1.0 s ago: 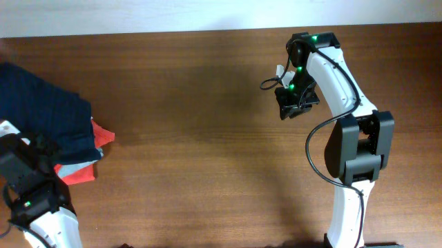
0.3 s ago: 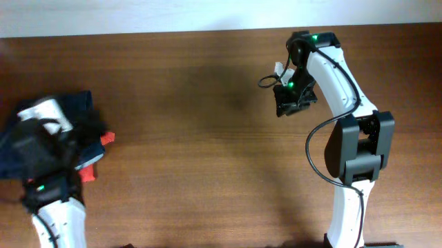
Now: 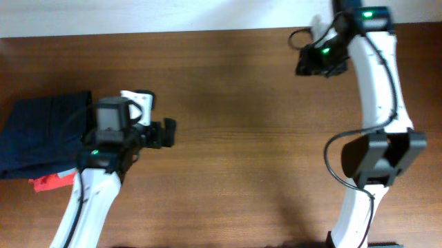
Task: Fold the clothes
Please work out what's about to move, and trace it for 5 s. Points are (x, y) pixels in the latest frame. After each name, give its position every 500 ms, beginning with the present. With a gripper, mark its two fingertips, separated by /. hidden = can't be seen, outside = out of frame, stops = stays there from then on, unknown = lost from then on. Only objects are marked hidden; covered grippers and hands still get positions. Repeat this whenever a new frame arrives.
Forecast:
robot's left gripper: (141, 121)/(174, 123) (142, 120)/(177, 125) (125, 134)/(165, 141) (117, 152)/(158, 159) (117, 154)/(158, 162) (117, 154)/(159, 162) (117, 154)/(159, 162) (117, 154)/(159, 162) (117, 154)/(159, 162) (117, 165)/(157, 171) (114, 150)/(155, 153)
robot's right gripper: (296, 73)/(314, 73) (322, 71)/(356, 75) (306, 115)/(345, 111) (301, 165)/(337, 161) (298, 164)/(333, 161) (305, 169)/(343, 160) (308, 146)/(346, 140) (306, 152)/(342, 148) stops

